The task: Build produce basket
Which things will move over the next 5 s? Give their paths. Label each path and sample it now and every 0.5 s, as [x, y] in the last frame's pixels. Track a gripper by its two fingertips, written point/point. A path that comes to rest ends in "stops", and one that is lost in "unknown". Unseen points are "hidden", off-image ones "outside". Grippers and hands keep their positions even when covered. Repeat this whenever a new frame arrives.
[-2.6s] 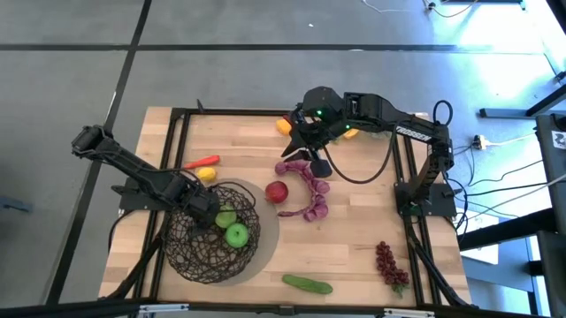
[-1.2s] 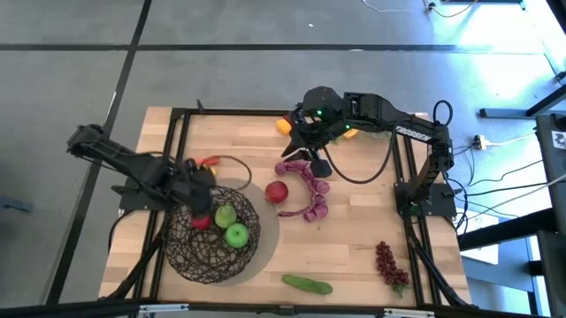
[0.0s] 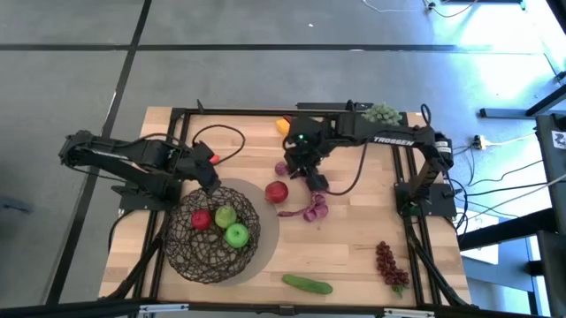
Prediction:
robot's right gripper: [291, 181]/[289, 177] [289, 185]/[287, 182] [278, 189]/[276, 183] [273, 202]/[268, 194] [266, 203]/[262, 196] [265, 207]/[261, 199] [265, 205]/[262, 197] [272, 204]/[268, 196] [278, 200]/[273, 193] [283, 198]/[277, 193] [282, 192]/[278, 188]

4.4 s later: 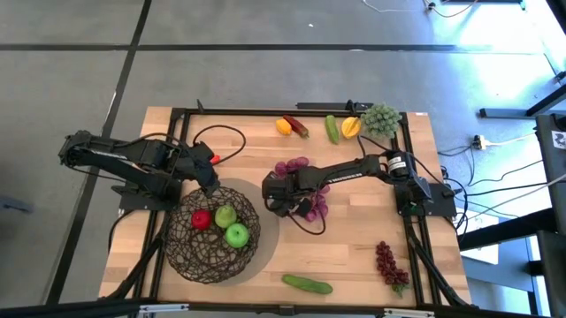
red pomegranate: hidden hidden hidden hidden hidden hidden hidden hidden [264, 172] [239, 191] [217, 213]
robot's left gripper: [207, 161]/[218, 175] [207, 161]/[218, 175] [207, 161]/[218, 175] [207, 161]/[218, 175] [207, 161]/[218, 175] [207, 161]/[218, 176] [207, 161]/[218, 176] [207, 162]/[218, 177] [208, 164]/[215, 182] [200, 165]/[205, 183] [197, 173]/[195, 192]
robot's right gripper: [283, 200]/[277, 195] [283, 192]/[278, 188] [283, 191]/[279, 188] [283, 189]/[280, 186] [283, 188]/[280, 185] [278, 187]/[277, 186] [274, 186]/[274, 186] [270, 182]/[270, 182] [258, 169]/[258, 169] [236, 184]/[236, 184] [206, 204]/[206, 204]

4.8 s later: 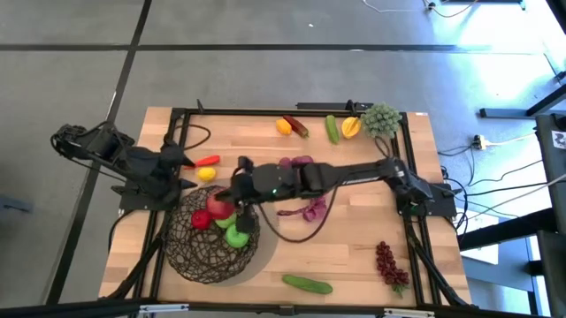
red pomegranate: [219, 206] [213, 223] [208, 237] stops
robot's left gripper: [197, 167]/[198, 186] [196, 178]/[192, 197] [196, 179]/[191, 199] [196, 179]/[191, 199] [193, 192]/[183, 211] [193, 192]/[183, 211] [193, 192]/[183, 211] [191, 192]/[181, 211] [197, 181]/[191, 201] [207, 172]/[204, 193] [209, 168]/[207, 190]
robot's right gripper: [215, 197]/[215, 197] [202, 220]/[202, 220] [203, 233]/[203, 233] [205, 235]/[205, 235] [206, 234]/[206, 234] [206, 234]/[206, 232] [205, 236]/[205, 230] [203, 229]/[203, 223] [226, 184]/[229, 178] [277, 165]/[281, 160] [301, 164]/[305, 160]

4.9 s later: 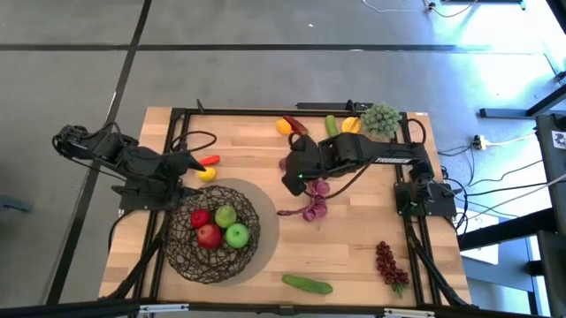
robot's left gripper: [207, 171]/[205, 192] [214, 163]/[215, 184] [214, 153]/[218, 172] [215, 162]/[215, 182] [215, 162]/[215, 183] [215, 162]/[215, 183] [215, 160]/[216, 180] [212, 148]/[218, 166] [210, 140]/[218, 158] stops
robot's right gripper: [300, 166]/[305, 162] [304, 172]/[307, 167] [315, 213]/[316, 207] [312, 264]/[313, 257] [307, 258]/[308, 252] [302, 245]/[305, 232] [285, 200]/[292, 188] [274, 133]/[283, 126] [273, 129]/[281, 122] [277, 130]/[286, 124] [278, 127]/[287, 121]

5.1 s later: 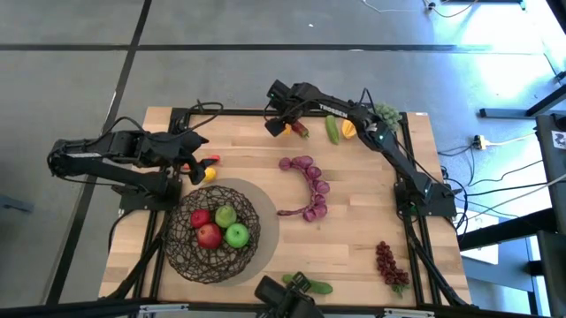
yellow-orange mango: [283, 126] [283, 126] [283, 126] hidden hidden [276, 132] [275, 135] [275, 140] hidden hidden [223, 205]
robot's left gripper: [210, 141]/[218, 159] [210, 141]/[218, 160] [210, 141]/[218, 160] [210, 141]/[218, 160] [210, 141]/[218, 160] [210, 141]/[218, 160] [210, 141]/[218, 160] [210, 141]/[218, 160] [210, 143]/[217, 161] [211, 157]/[213, 176] [202, 164]/[199, 184]
robot's right gripper: [277, 129]/[285, 123] [276, 136]/[284, 130] [275, 137]/[283, 130] [275, 136]/[279, 126] [277, 136]/[277, 126] [278, 136]/[279, 126] [280, 141]/[280, 131] [283, 146]/[283, 138] [282, 147]/[282, 138] [272, 165]/[271, 155] [229, 202]/[230, 190]

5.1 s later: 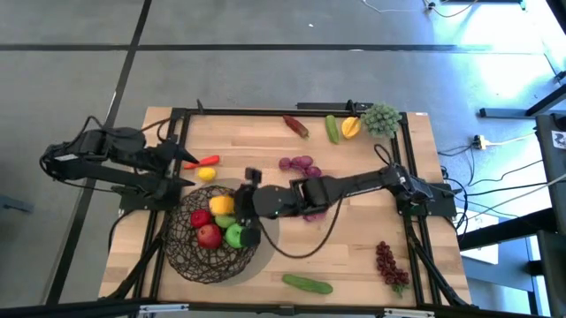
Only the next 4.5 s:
yellow-orange mango: [223, 205] [210, 235] [219, 247] [225, 253] [225, 252] [226, 256] stops
robot's left gripper: [200, 163]/[196, 183] [193, 176]/[184, 196] [193, 176]/[184, 196] [191, 173]/[184, 193] [186, 174]/[179, 194] [186, 174]/[179, 194] [187, 162]/[188, 181] [193, 157]/[202, 172] [194, 151]/[205, 165] [204, 160]/[210, 175]
robot's right gripper: [223, 213]/[224, 200] [211, 243]/[211, 231] [225, 263]/[224, 252] [230, 261]/[229, 251] [230, 260]/[230, 249] [229, 258]/[229, 243] [222, 248]/[222, 231] [239, 222]/[239, 203] [268, 188]/[267, 166] [290, 164]/[289, 142]

